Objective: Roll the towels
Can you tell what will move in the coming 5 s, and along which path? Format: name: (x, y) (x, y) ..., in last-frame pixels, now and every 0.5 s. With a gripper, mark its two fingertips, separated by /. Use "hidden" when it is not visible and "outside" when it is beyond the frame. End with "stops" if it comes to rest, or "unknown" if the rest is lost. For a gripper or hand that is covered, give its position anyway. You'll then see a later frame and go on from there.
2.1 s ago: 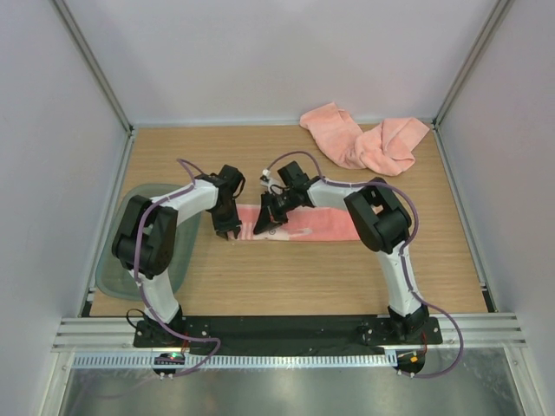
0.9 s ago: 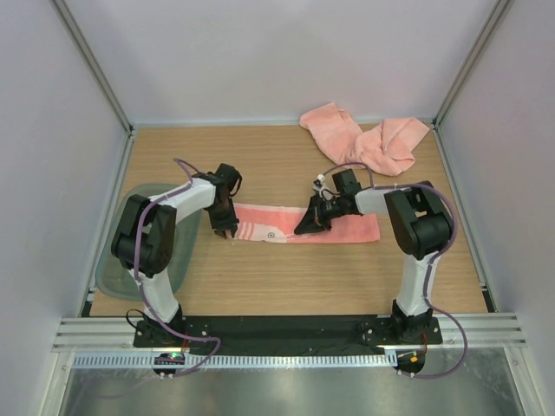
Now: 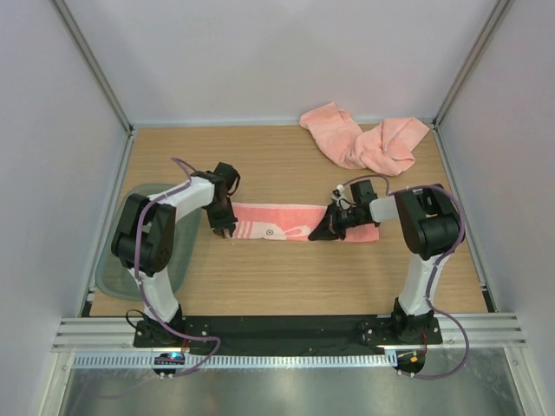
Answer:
pink rabbit-print towel: (304, 223) (299, 223) (298, 221) (296, 221) (296, 221) (296, 220) (305, 221) (328, 223) (318, 219) (304, 222) (299, 223)
robot's left gripper: (225, 236)/(230, 235) (219, 233)/(224, 232) (219, 233)/(224, 232) (216, 231)/(228, 227) (214, 227)/(227, 223) (212, 227)/(225, 222) (209, 224)/(222, 220) (209, 221)/(221, 218) (201, 223)/(214, 220) (196, 218)/(208, 214) (194, 218)/(206, 214)
robot's right gripper: (310, 238)/(310, 238) (339, 243)/(339, 243) (373, 241)/(373, 241) (367, 234)/(380, 247) (362, 238)/(370, 246) (363, 230)/(370, 237) (370, 231)/(371, 231) (404, 212)/(405, 212) (330, 185)/(331, 185) (290, 197)/(290, 197) (269, 221)/(270, 221)

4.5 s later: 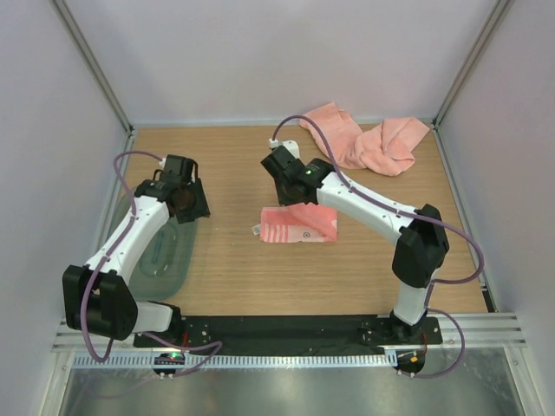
pink rabbit-print towel: (303, 222) (299, 223) (296, 224) (292, 225) stops
robot's left gripper: (196, 218)/(207, 214) (193, 218)/(205, 214) (196, 214)/(208, 209) (236, 212)/(246, 208) (257, 213)/(267, 210) (261, 216)/(269, 214) (261, 215)/(268, 213) (262, 212)/(262, 212) (254, 210)/(255, 210) (246, 202)/(258, 201) (270, 223)/(277, 223)
robot's right gripper: (288, 198)/(289, 198) (268, 223)/(270, 223) (245, 231)/(271, 222) (300, 232)/(308, 233) (309, 241)/(316, 243) (308, 244)/(314, 245) (309, 246)/(314, 247) (309, 246)/(314, 248) (307, 247)/(314, 249) (303, 238)/(315, 240) (309, 240)/(310, 241)

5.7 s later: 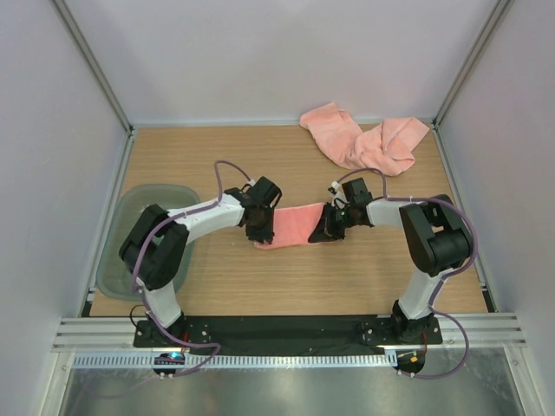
robot's left gripper: (264, 241)/(270, 241) (257, 237)/(263, 236) (251, 227)/(258, 226) (244, 218)/(261, 216) (244, 243)/(260, 240) (244, 231)/(258, 228) (240, 226)/(254, 224) (275, 233)/(284, 233) (301, 244)/(309, 245) (306, 259)/(314, 260) (303, 265)/(310, 266)
robot's right gripper: (310, 240)/(310, 241) (310, 242)/(310, 242) (311, 240)/(319, 244) (308, 207)/(326, 213) (316, 218)/(331, 223) (322, 236)/(324, 237) (313, 238)/(328, 242) (316, 234)/(316, 234) (330, 241)/(330, 241) stops

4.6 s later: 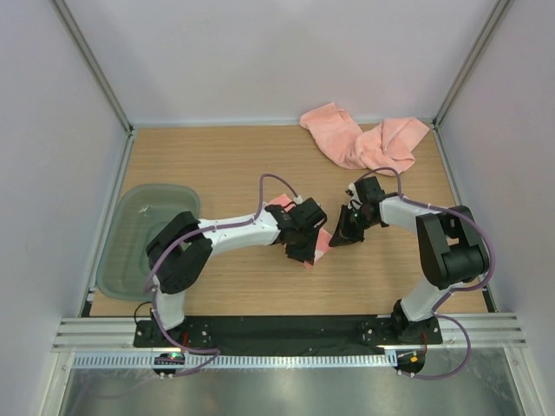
robot's left gripper: (306, 261)/(313, 262) (303, 265)/(310, 266) (302, 258)/(302, 258) (313, 255)/(313, 255) (308, 259)/(308, 259) (303, 260)/(307, 260) (299, 248)/(311, 250) (276, 253)/(287, 257) (291, 266)/(301, 274) (293, 262)/(304, 272) (298, 259)/(308, 269)
robot's right gripper: (331, 245)/(331, 245) (331, 245)/(331, 245) (331, 245)/(331, 245) (330, 245)/(331, 245) (329, 247)/(330, 248) (339, 237)/(346, 240) (324, 248)/(339, 257) (319, 248)/(334, 257) (334, 234)/(352, 243) (337, 235)/(355, 244) (339, 234)/(358, 243)

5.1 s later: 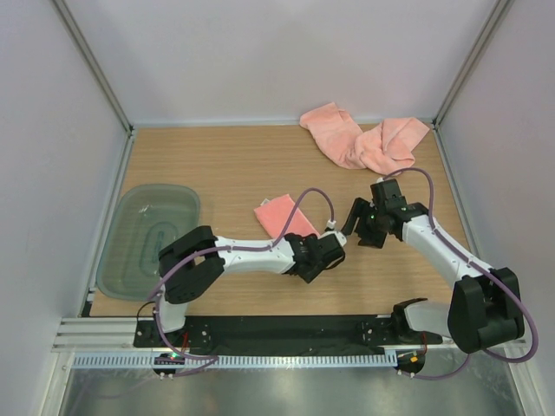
pink rabbit-print towel: (292, 232) (292, 230) (293, 231) (293, 231) (294, 232) (302, 240) (302, 242) (300, 241) (299, 236) stops
robot's left gripper: (298, 261)/(308, 271) (297, 256)/(299, 258) (301, 261)/(302, 261) (303, 260)/(304, 261) (304, 262)/(305, 263) (313, 267)/(314, 267) (314, 266)/(315, 266) (311, 267)/(311, 267) (311, 260)/(312, 259) (312, 256)/(312, 255) (309, 257)/(312, 253)
robot's right gripper: (341, 234)/(359, 243) (342, 234)/(360, 244) (327, 232)/(341, 243) (323, 238)/(337, 250) (327, 243)/(327, 244) (332, 227)/(348, 238) (333, 221)/(345, 228) (325, 230)/(329, 233) (320, 240)/(321, 241) (318, 245)/(319, 246) (317, 246)/(318, 246)

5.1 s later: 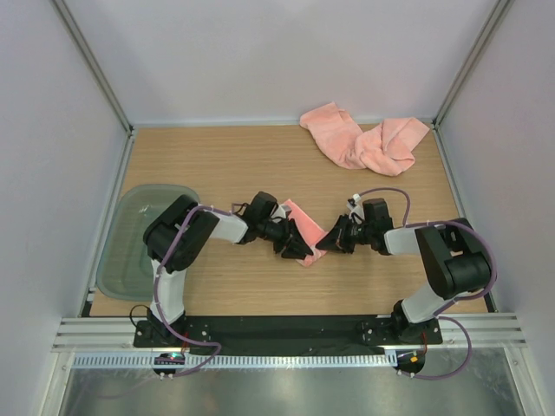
robot's left gripper: (308, 257)/(312, 253) (292, 245)/(303, 242) (298, 260)/(312, 265) (299, 258)/(313, 264) (307, 258)/(312, 260) (302, 256)/(303, 256) (299, 253)/(300, 252) (298, 254)/(300, 254) (299, 254)/(300, 253) (296, 256)/(302, 251) (282, 247)/(297, 248)
robot's right gripper: (317, 246)/(317, 246) (316, 245)/(317, 246) (316, 245)/(317, 246) (316, 246)/(316, 246) (315, 245)/(316, 246) (316, 229)/(325, 235) (318, 237)/(322, 239) (313, 242)/(327, 250) (306, 240)/(315, 246) (311, 243)/(313, 244) (315, 245)/(317, 246)

